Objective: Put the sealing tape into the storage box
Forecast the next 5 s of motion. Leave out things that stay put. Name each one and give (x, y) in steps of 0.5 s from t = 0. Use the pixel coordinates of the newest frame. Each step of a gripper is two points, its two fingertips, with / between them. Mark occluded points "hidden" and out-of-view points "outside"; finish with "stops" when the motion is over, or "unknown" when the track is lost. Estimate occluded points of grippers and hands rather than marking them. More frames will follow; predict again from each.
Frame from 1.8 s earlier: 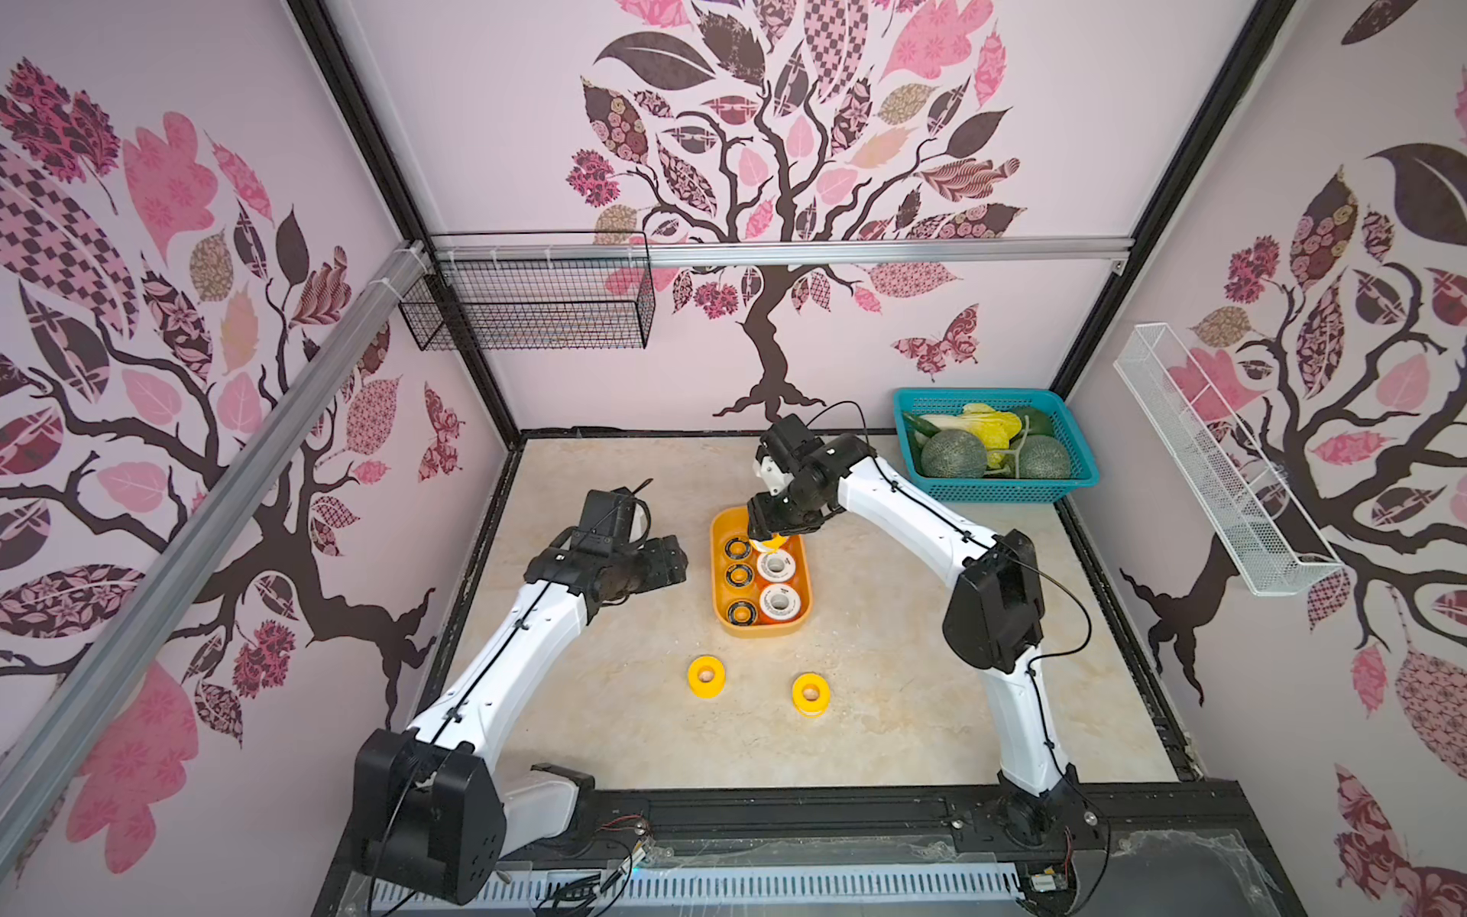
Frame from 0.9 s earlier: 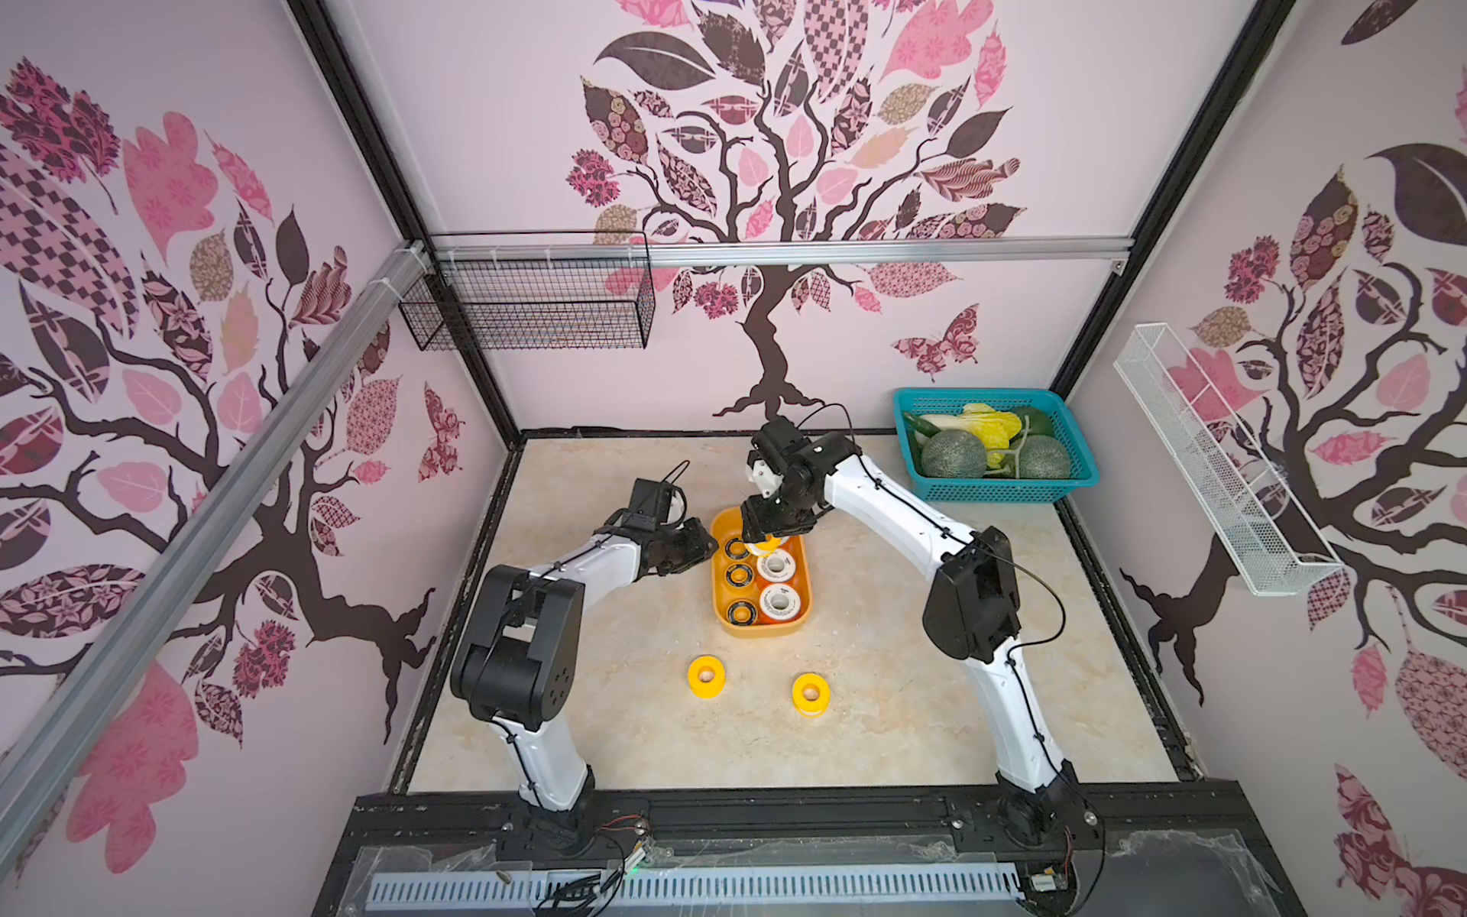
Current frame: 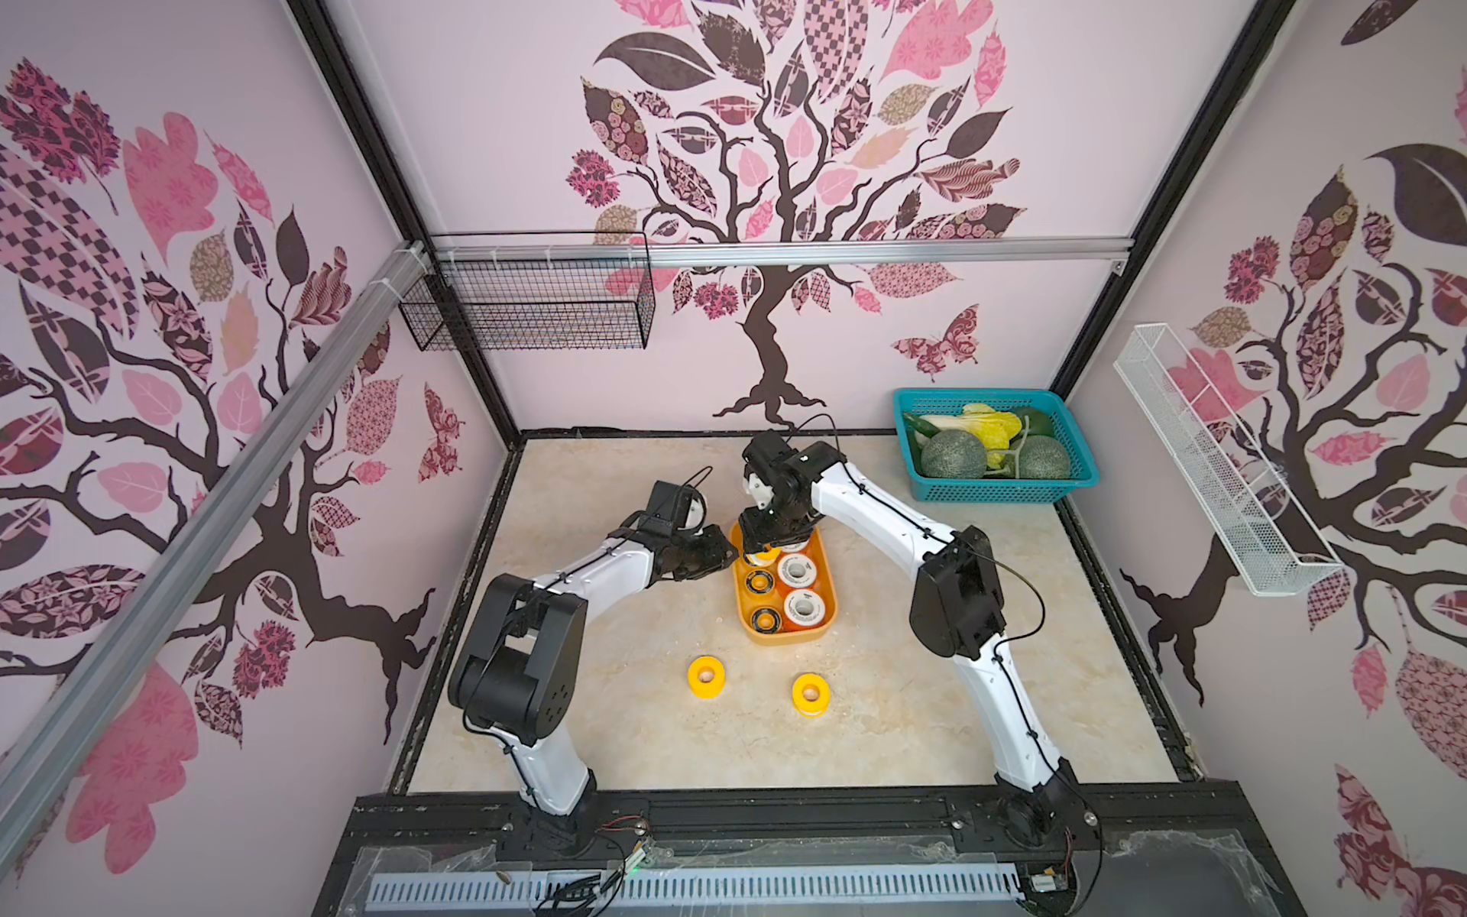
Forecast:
robot's left gripper: (725, 558)/(737, 553) (719, 551)/(731, 546) (718, 550)/(729, 545) (718, 550)/(730, 545) (718, 550)/(730, 545) (719, 550)/(730, 545) (706, 558)/(720, 553) (666, 600)/(704, 593) (673, 649)/(726, 651) (686, 660)/(736, 671) (684, 669)/(733, 679)
robot's right gripper: (745, 550)/(775, 543) (739, 542)/(769, 534) (738, 540)/(768, 532) (737, 545)/(768, 537) (737, 549)/(769, 540) (737, 542)/(772, 533) (749, 521)/(786, 513) (798, 519)/(835, 519) (831, 548)/(865, 552) stops

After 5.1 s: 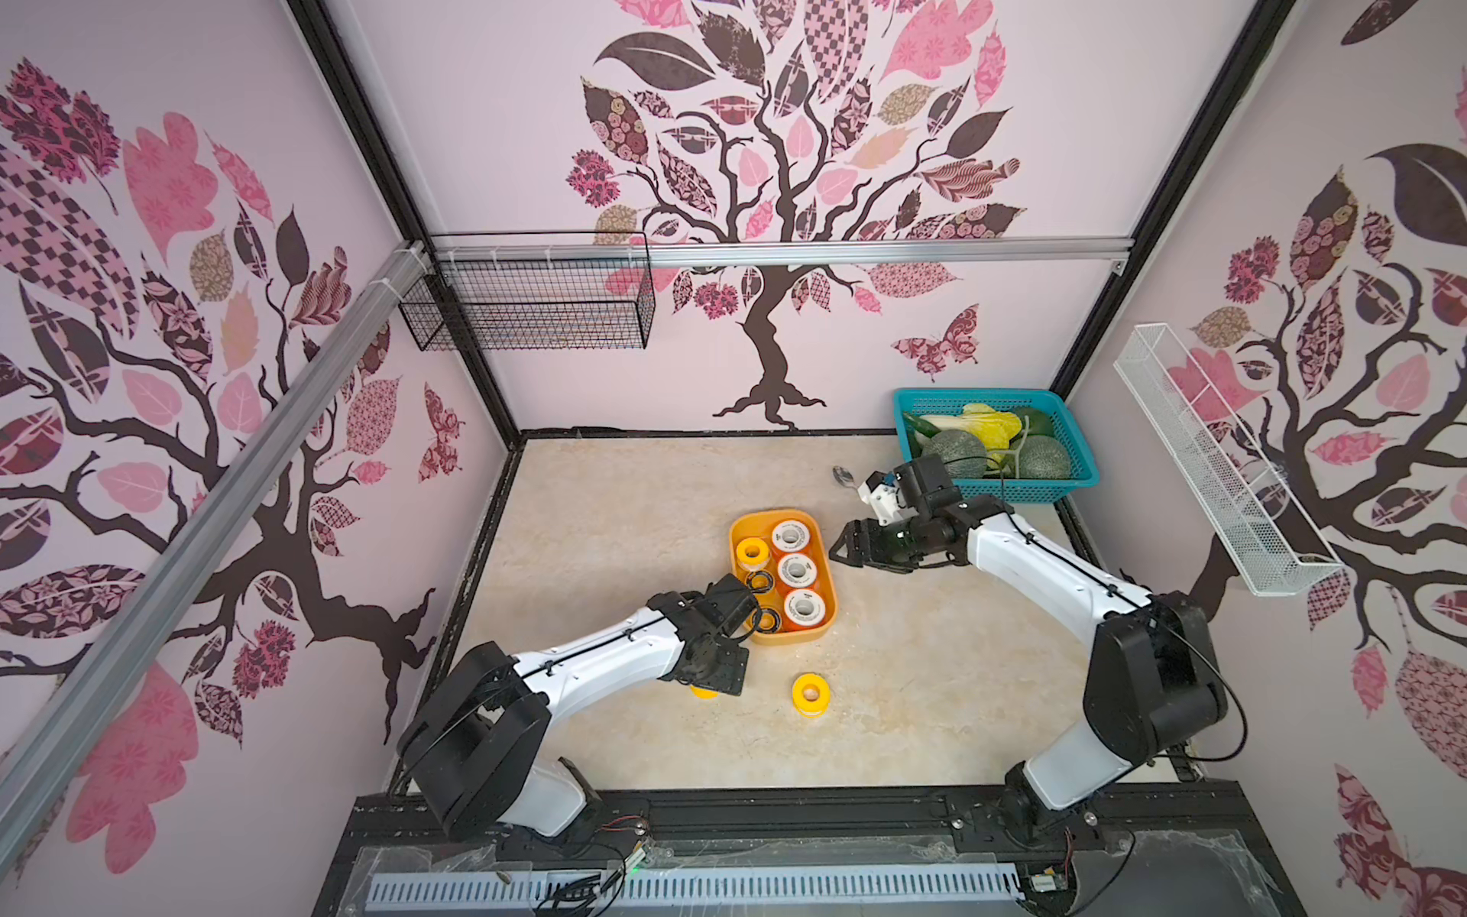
yellow sealing tape roll: (706, 676) (705, 674) (704, 671) (704, 669) hidden hidden hidden hidden (758, 582) stops
robot's left gripper: (685, 669)/(733, 680) (685, 672)/(728, 681) (688, 672)/(722, 679) (688, 656)/(721, 662) (699, 631)/(732, 637) (717, 602)/(751, 610) (737, 577)/(769, 586) stops

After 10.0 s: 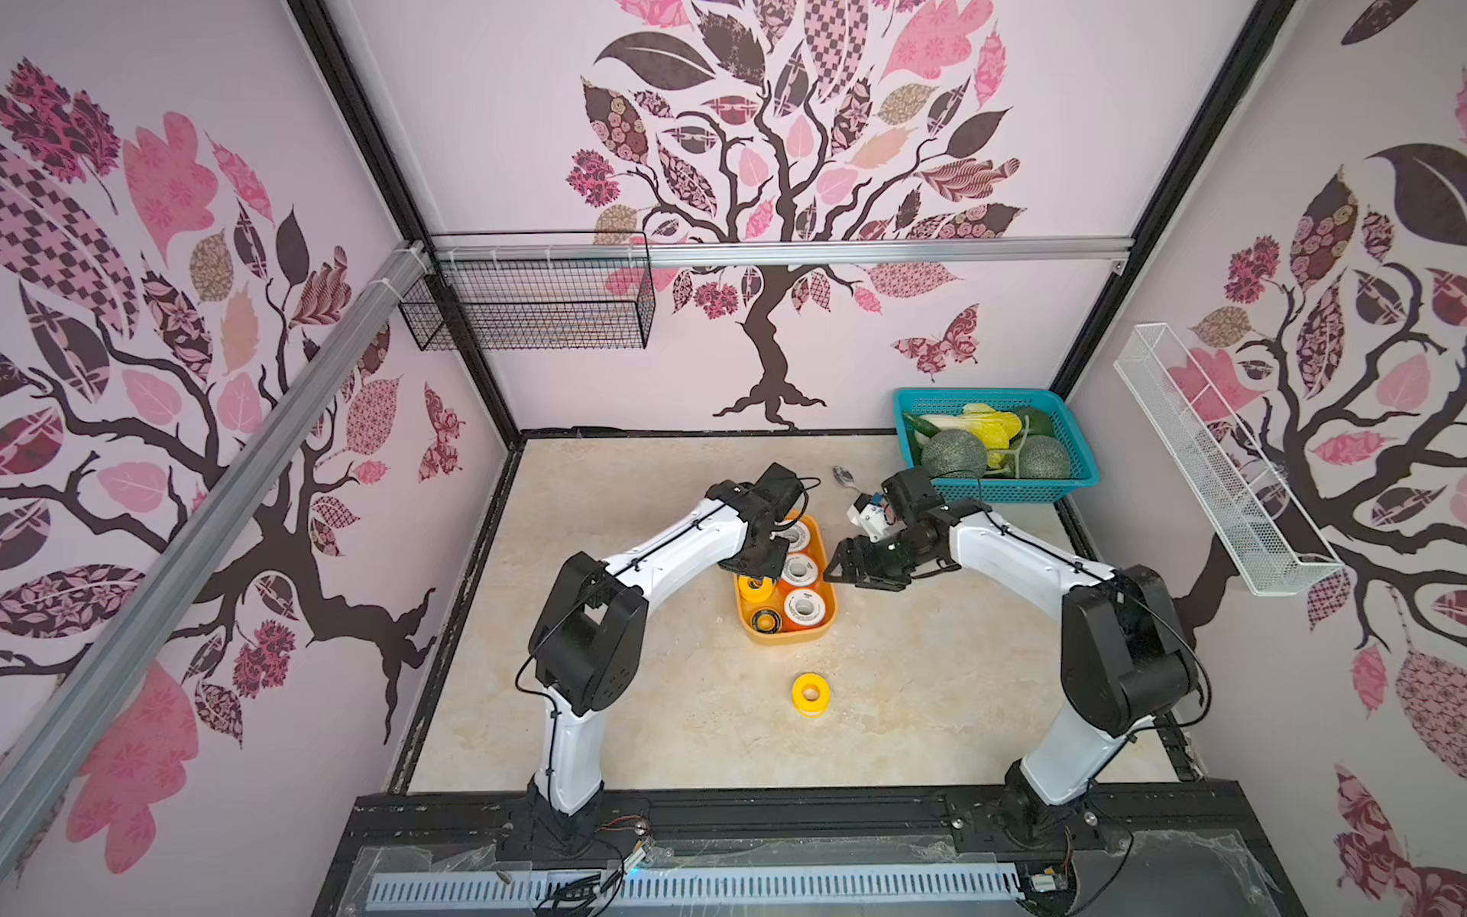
robot's left gripper: (755, 567)/(756, 568) (753, 585)/(753, 585) (754, 578)/(755, 579) (757, 571)/(757, 571) (756, 565)/(757, 565) (758, 538)/(768, 540) (675, 549)/(688, 550) (665, 558)/(679, 558) stops
robot's right gripper: (825, 577)/(856, 583) (825, 577)/(856, 583) (825, 578)/(856, 584) (826, 579)/(857, 586) (826, 580)/(857, 585) (831, 594)/(864, 594) (815, 662)/(853, 643) (802, 707)/(842, 678) (790, 710)/(827, 679) stops

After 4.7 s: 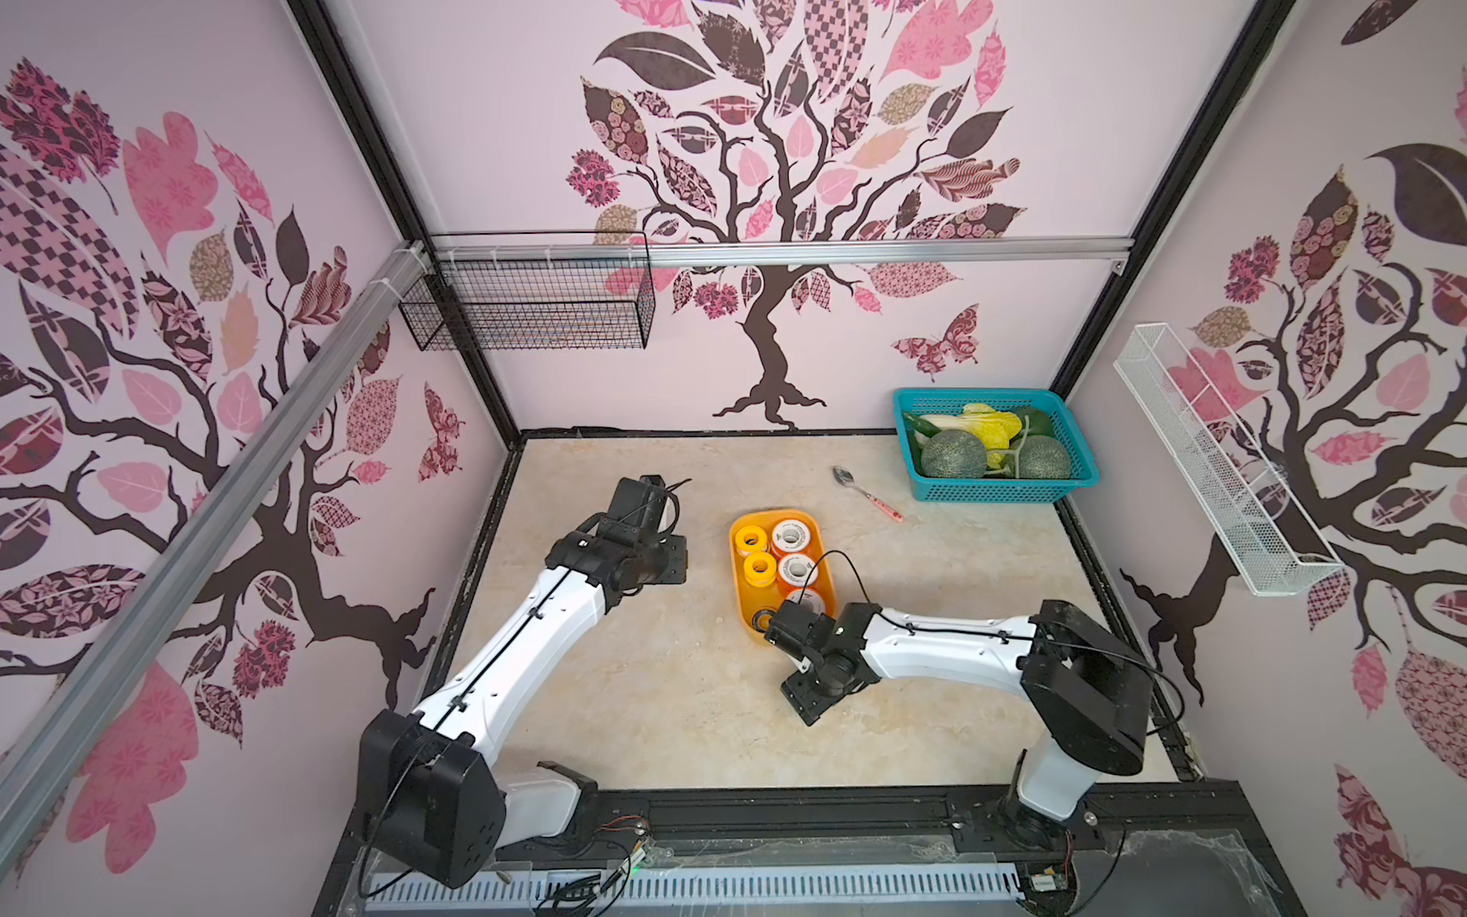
robot's right gripper: (798, 709)/(830, 682) (801, 706)/(831, 682) (794, 692)/(822, 669) (772, 630)/(802, 610) (750, 605)/(779, 586) (751, 615)/(780, 596) (752, 617)/(781, 598) (750, 614)/(780, 593) (749, 618)/(778, 596) (749, 614)/(773, 596) (756, 601)/(767, 594)

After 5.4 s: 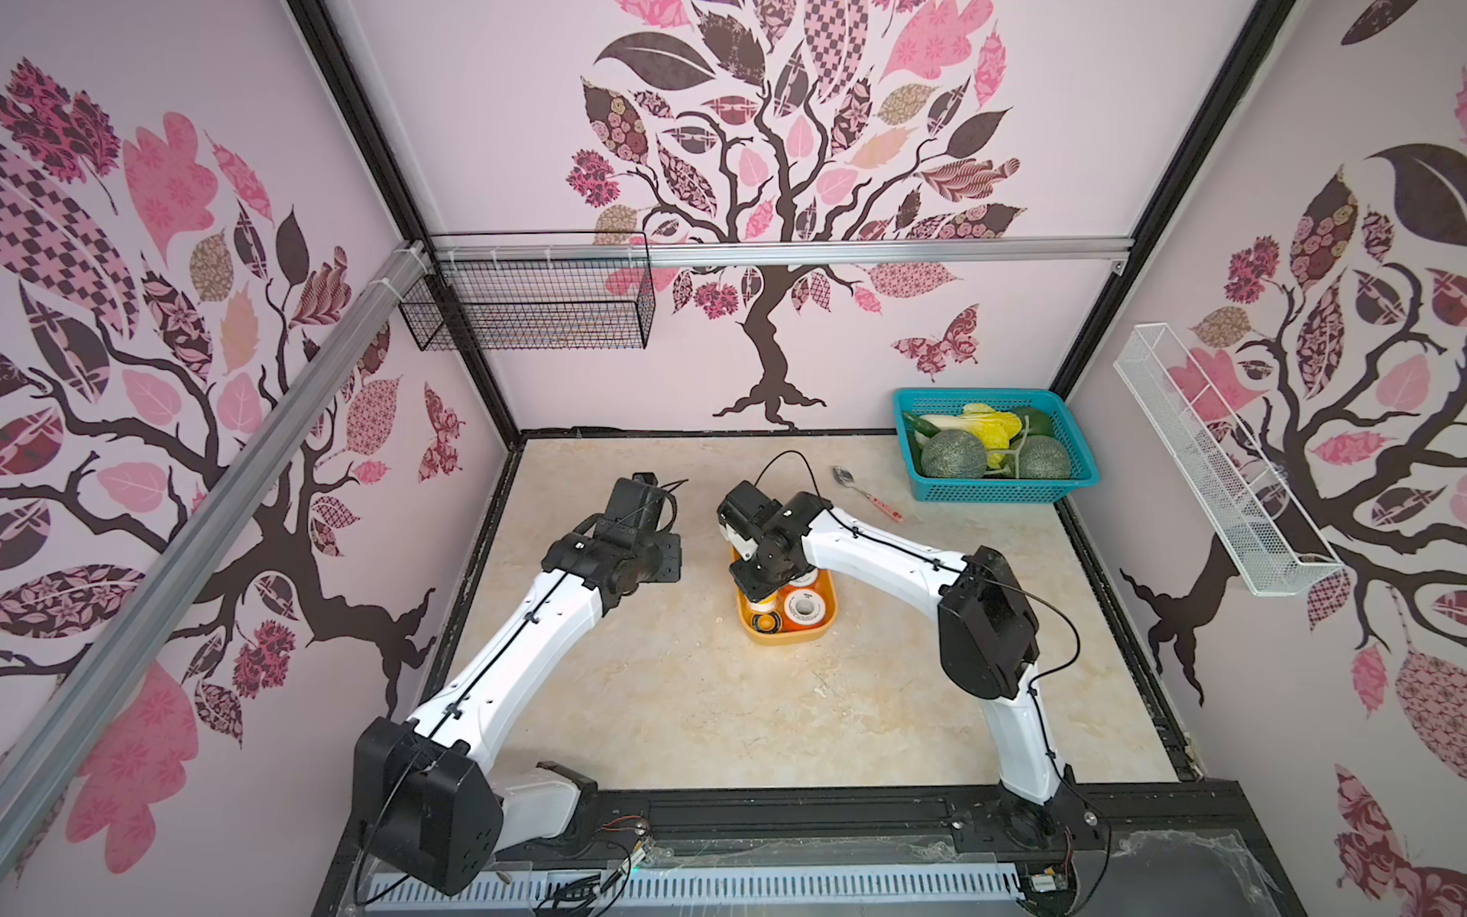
robot's left gripper: (655, 553)/(670, 554) (654, 553)/(670, 554) (654, 553)/(670, 554) (655, 554)/(670, 554) (655, 554)/(670, 554) (655, 554)/(670, 555) (655, 555)/(670, 556) (655, 556)/(670, 557) (640, 551)/(664, 550) (551, 560)/(609, 540) (547, 562)/(603, 553)
robot's right gripper: (752, 587)/(758, 584) (756, 591)/(760, 589) (758, 592)/(763, 589) (758, 600)/(764, 597) (762, 603)/(768, 600) (764, 609)/(769, 605) (762, 613)/(769, 609) (759, 615)/(773, 607) (806, 552)/(838, 545) (917, 528)/(973, 539) (964, 544)/(1022, 558)

